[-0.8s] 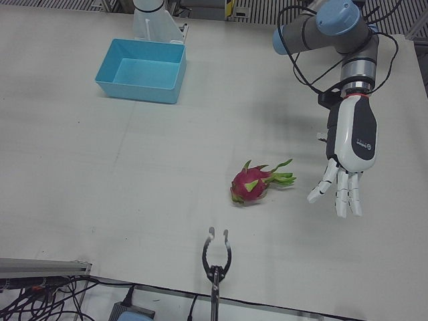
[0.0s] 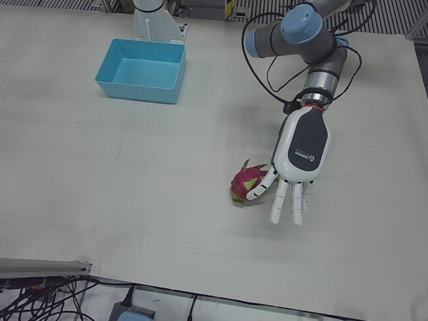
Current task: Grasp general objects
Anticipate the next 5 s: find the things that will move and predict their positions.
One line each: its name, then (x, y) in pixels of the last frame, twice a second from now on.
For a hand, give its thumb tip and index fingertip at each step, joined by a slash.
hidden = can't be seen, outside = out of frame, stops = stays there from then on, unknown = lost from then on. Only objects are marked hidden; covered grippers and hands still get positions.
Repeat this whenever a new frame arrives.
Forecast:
pink dragon fruit with green leaves: (257, 182) (257, 182) (257, 182) (257, 182) (257, 181) (257, 181) (256, 181) (254, 180) (254, 179) (245, 172) (235, 165)
white five-fingered robot hand: (277, 148)/(249, 197) (268, 155)/(242, 199) (259, 162)/(235, 202) (256, 162)/(233, 200) (254, 161)/(230, 199) (255, 162)/(232, 200) (253, 164)/(231, 201) (250, 165)/(228, 202) (248, 164)/(227, 201) (237, 160)/(215, 193) (225, 156)/(203, 184)

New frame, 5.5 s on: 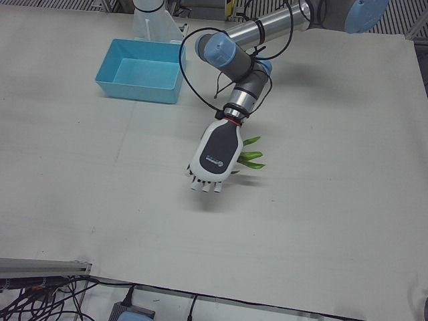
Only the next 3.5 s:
pink dragon fruit with green leaves: (225, 158) (190, 122) (155, 86) (129, 58) (137, 52) (144, 47) (146, 56) (148, 66)
white five-fingered robot hand: (212, 151)/(190, 175) (178, 116)/(157, 134) (145, 81)/(125, 94) (121, 53)/(101, 62) (128, 48)/(105, 59) (135, 44)/(109, 55) (138, 74)/(101, 95) (141, 104)/(93, 134)

